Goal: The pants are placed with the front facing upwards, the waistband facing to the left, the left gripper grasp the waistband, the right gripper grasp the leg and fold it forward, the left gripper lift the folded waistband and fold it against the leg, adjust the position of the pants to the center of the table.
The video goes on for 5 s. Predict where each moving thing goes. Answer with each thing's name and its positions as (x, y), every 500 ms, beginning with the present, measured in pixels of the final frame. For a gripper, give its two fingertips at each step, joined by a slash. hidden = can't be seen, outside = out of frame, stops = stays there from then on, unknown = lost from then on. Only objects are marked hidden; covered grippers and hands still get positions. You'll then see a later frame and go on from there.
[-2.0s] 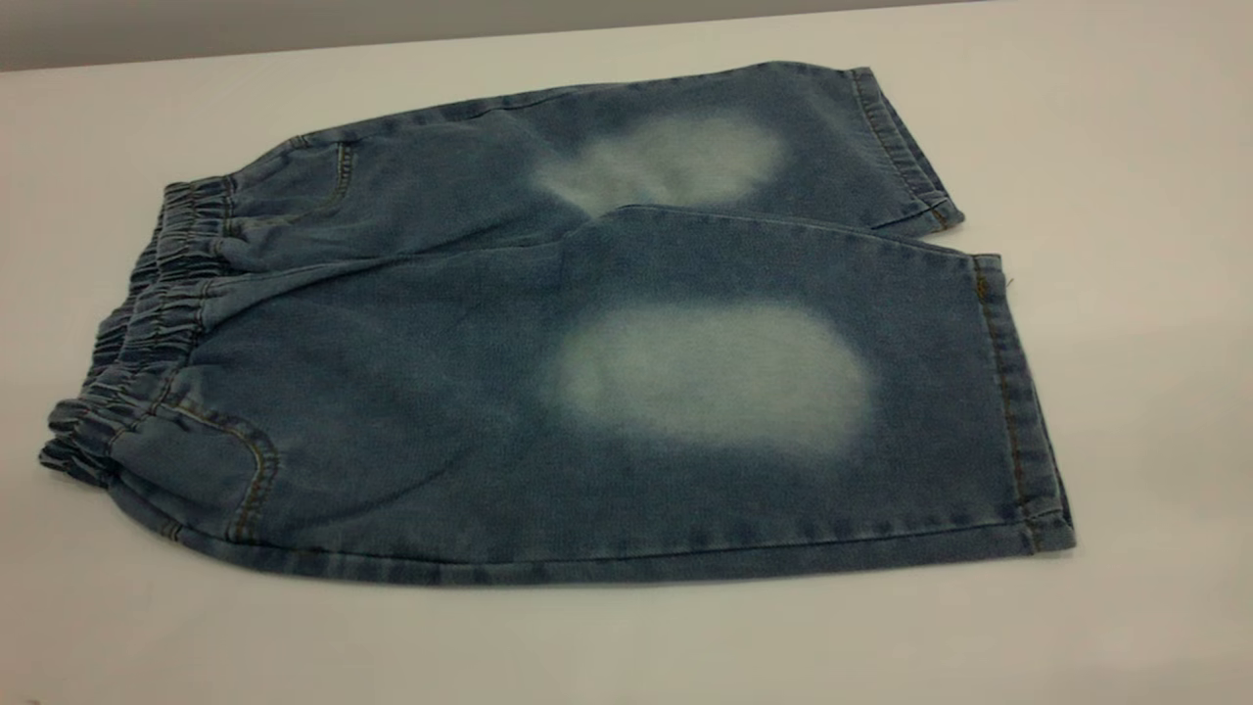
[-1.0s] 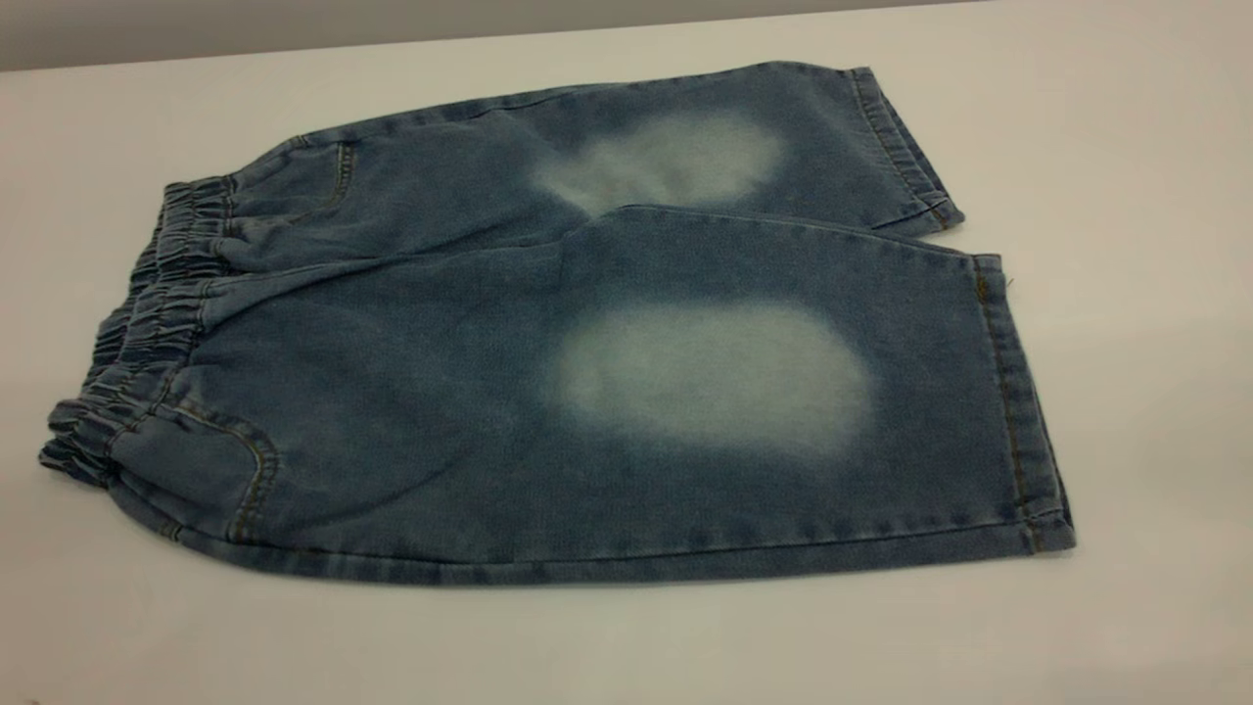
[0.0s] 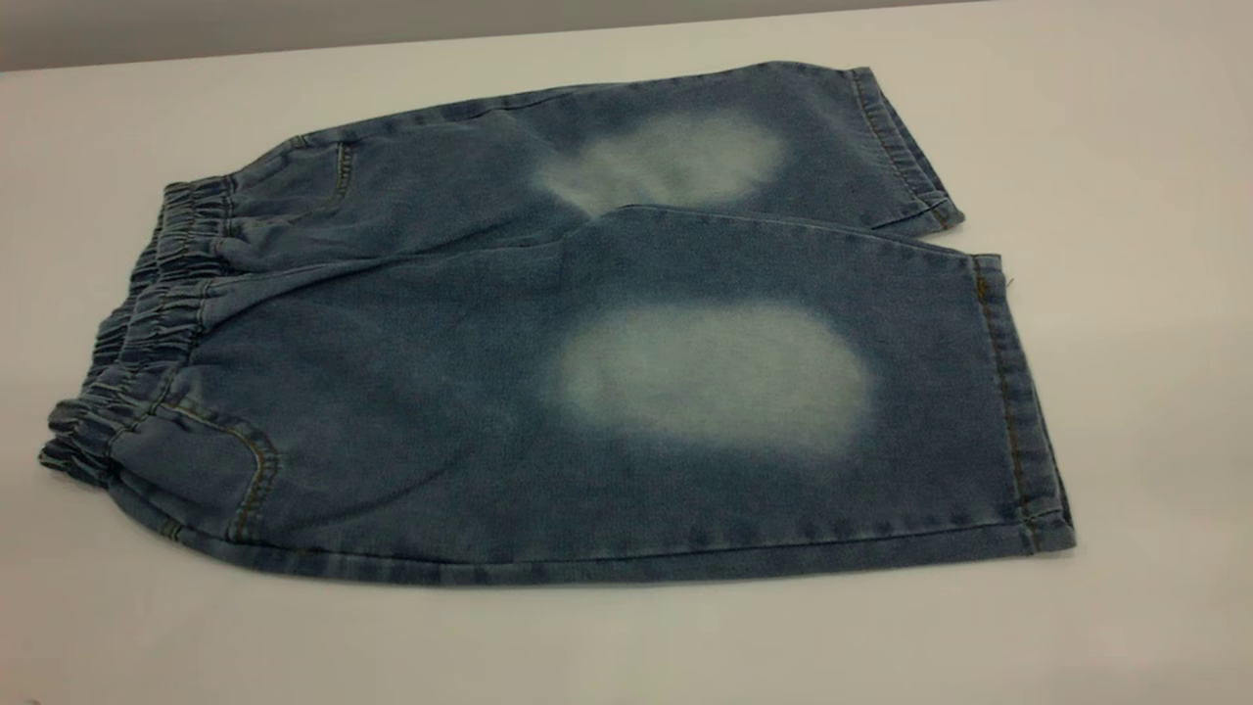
robot's left gripper: outside outside outside outside outside outside/(10, 373) (7, 464)/(65, 420) (71, 433)/(122, 373) (47, 479)/(107, 419) (46, 470)/(105, 411) (77, 489)/(127, 433)

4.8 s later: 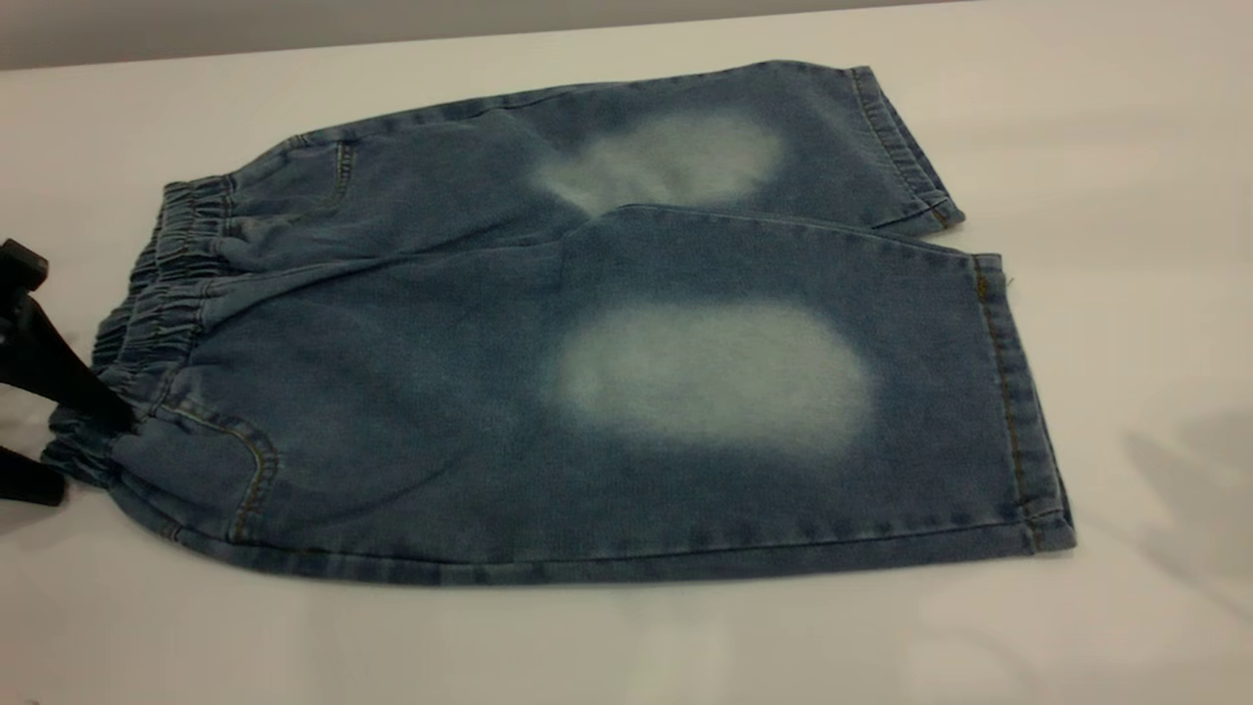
blue denim pants: (572, 337) (575, 335) (583, 333) (584, 333) (585, 333) (584, 333) (581, 334) (571, 313) (576, 273) (544, 234) (505, 196)
robot's left gripper: (68, 496)/(125, 434) (114, 425)/(126, 411) (163, 347)/(171, 331) (165, 331)/(174, 315) (167, 325)/(175, 309) (172, 321)/(179, 305) (136, 358)/(146, 342) (39, 272)/(50, 255) outside outside outside
robot's right gripper: outside outside (1189, 349)/outside (1047, 488)/(1108, 539) (996, 525)/(1048, 573) (972, 471)/(1000, 500) (990, 465)/(993, 468) (1048, 302)/(1052, 306) (1221, 238)/(1225, 241) (1139, 50)/(1143, 54) outside

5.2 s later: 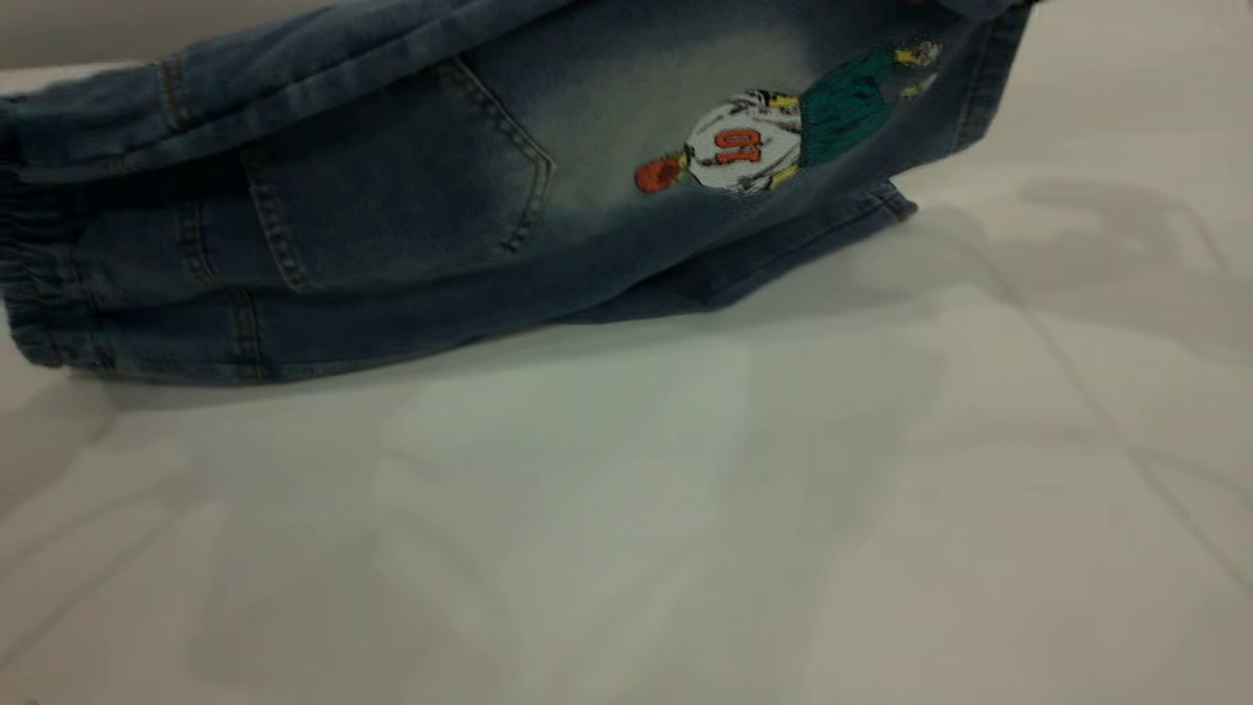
blue denim pants: (489, 180) (486, 192) (483, 203) (488, 207) (500, 206) (511, 206) (512, 208) (511, 210) (518, 208) (535, 200) (538, 198)
robot's left gripper: outside (51, 185)/(55, 165) (80, 204)/(85, 186) (100, 271)/(109, 248) (115, 209)/(127, 168) (121, 205)/(142, 137) (88, 245)/(115, 175) (27, 371)/(70, 304) (97, 372)/(130, 301) (149, 383)/(174, 312) (189, 368)/(202, 294)
robot's right gripper: outside (925, 5)/(927, 8) (823, 48)/(825, 51) (856, 73)/(859, 76) (855, 73)/(858, 76) (850, 67)/(857, 72) (834, 4)/(884, 35) outside/(849, 16) outside/(837, 11) stops

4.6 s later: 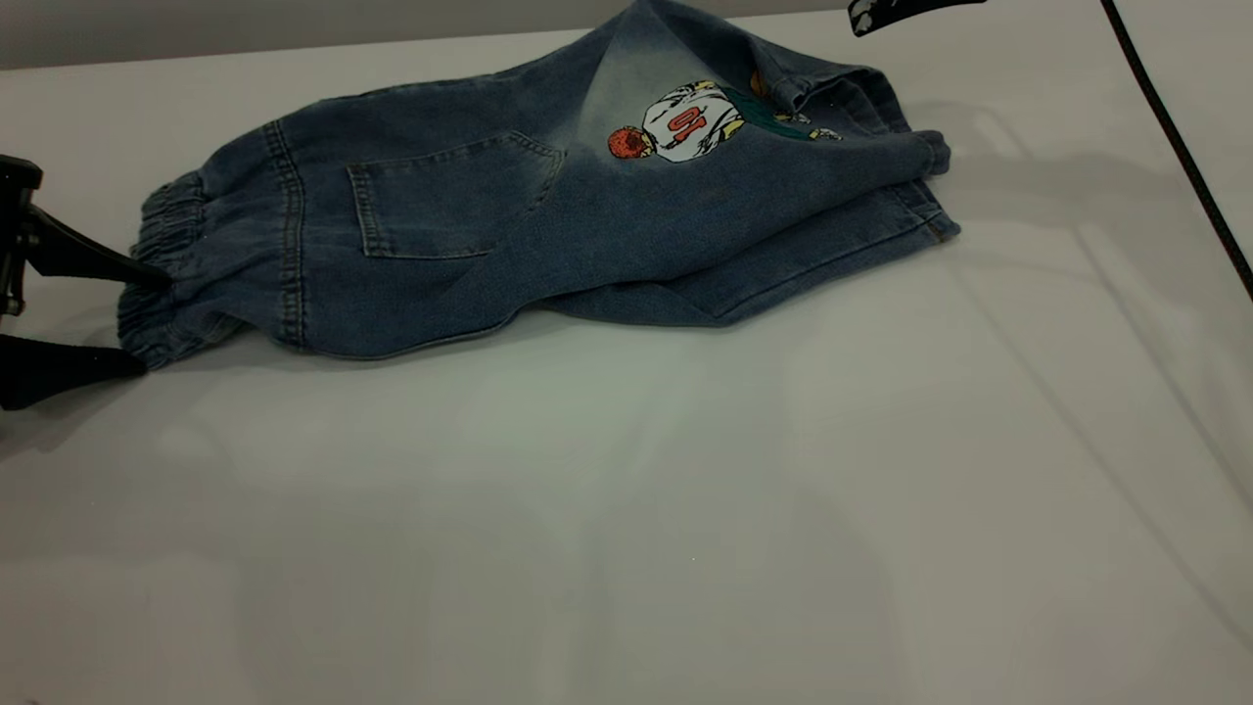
blue denim pants: (538, 198) (538, 199) (537, 199) (536, 200) (544, 197) (566, 190) (573, 182) (568, 184) (537, 188) (508, 196) (503, 205)
robot's left gripper: (147, 373)/(169, 303) (189, 381)/(204, 304) (118, 406)/(150, 338) (137, 337)/(160, 268) (121, 375)/(152, 309) (201, 360)/(230, 297) (196, 338)/(211, 310) (186, 297)/(193, 286) (53, 137)/(62, 126) (87, 8)/outside outside
robot's right gripper: outside/(837, 13) outside/(837, 13) outside/(837, 13) outside/(837, 12) outside/(837, 13) outside/(836, 12) outside/(832, 11) outside/(744, 48) (512, 73)/(578, 111) (431, 127)/(504, 159) (353, 239)/(431, 266)

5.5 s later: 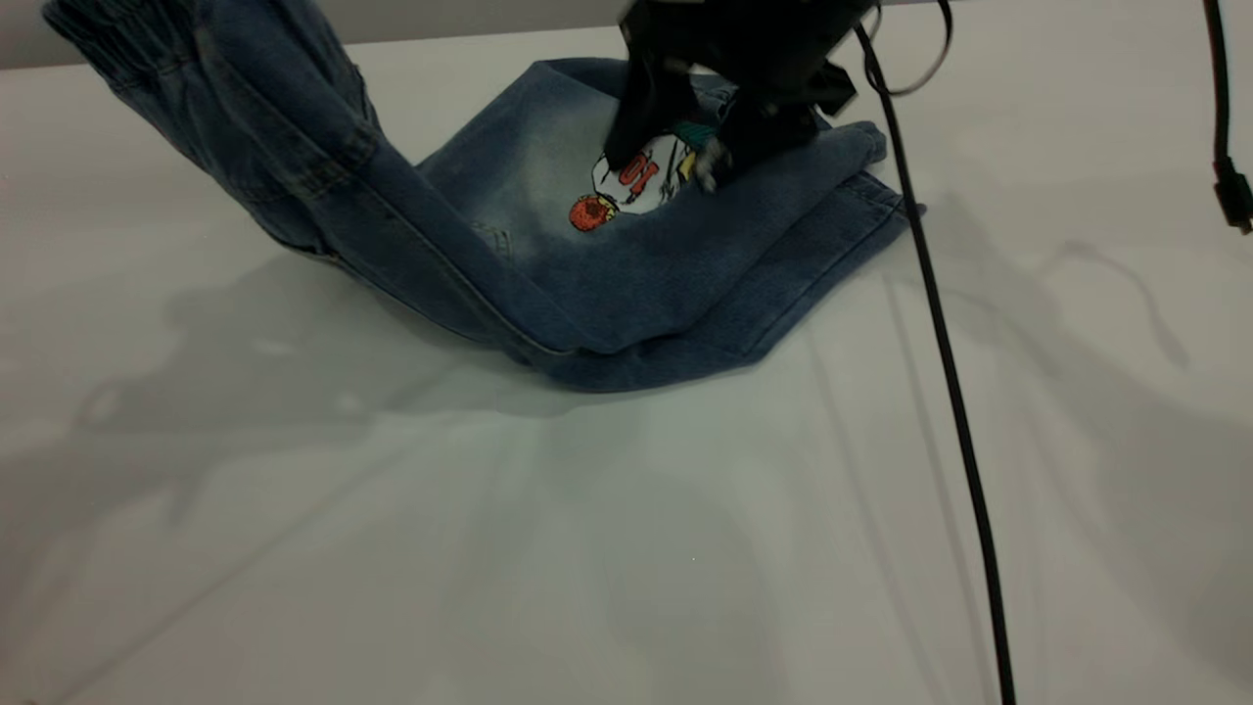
blue denim pants: (501, 213) (516, 204) (529, 208) (564, 214) (599, 221) (619, 226) (619, 228) (619, 229) (619, 229) (642, 255) (655, 289)
robot's left gripper: outside outside outside outside (745, 40)/(756, 38) (664, 49)/(728, 52) outside outside stops
robot's right gripper: (604, 155)/(667, 172) (583, 258)/(646, 269) outside/(723, 10) outside outside outside outside outside (535, 192)/(573, 146) (649, 260)/(692, 221) (642, 318)/(708, 308)

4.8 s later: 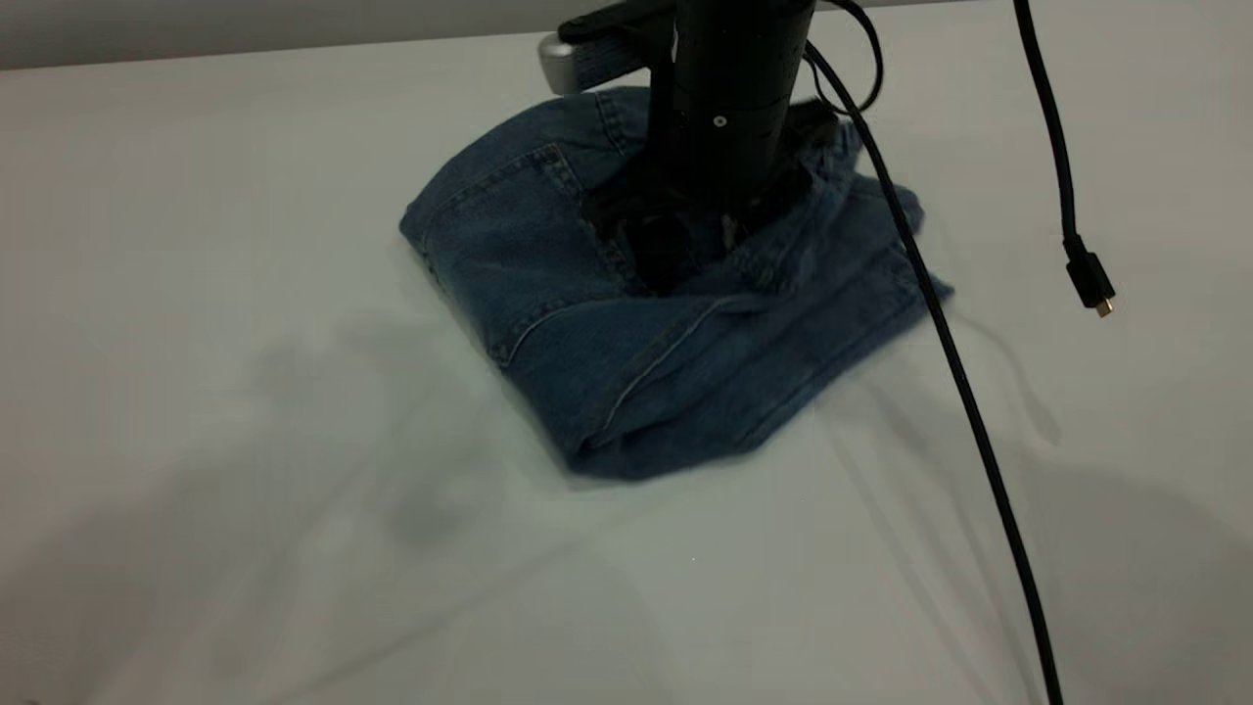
blue denim pants: (666, 276) (644, 301) (629, 296) (614, 290) (607, 288) (634, 293) (646, 304) stops
robot's right gripper: (668, 300)/(724, 272) (593, 308)/(662, 319) (554, 250)/(613, 285) (550, 69)/(621, 95) (592, 226)/(643, 192) (670, 319)/(708, 276) (681, 333)/(734, 312) (662, 222)/(710, 198) outside outside outside

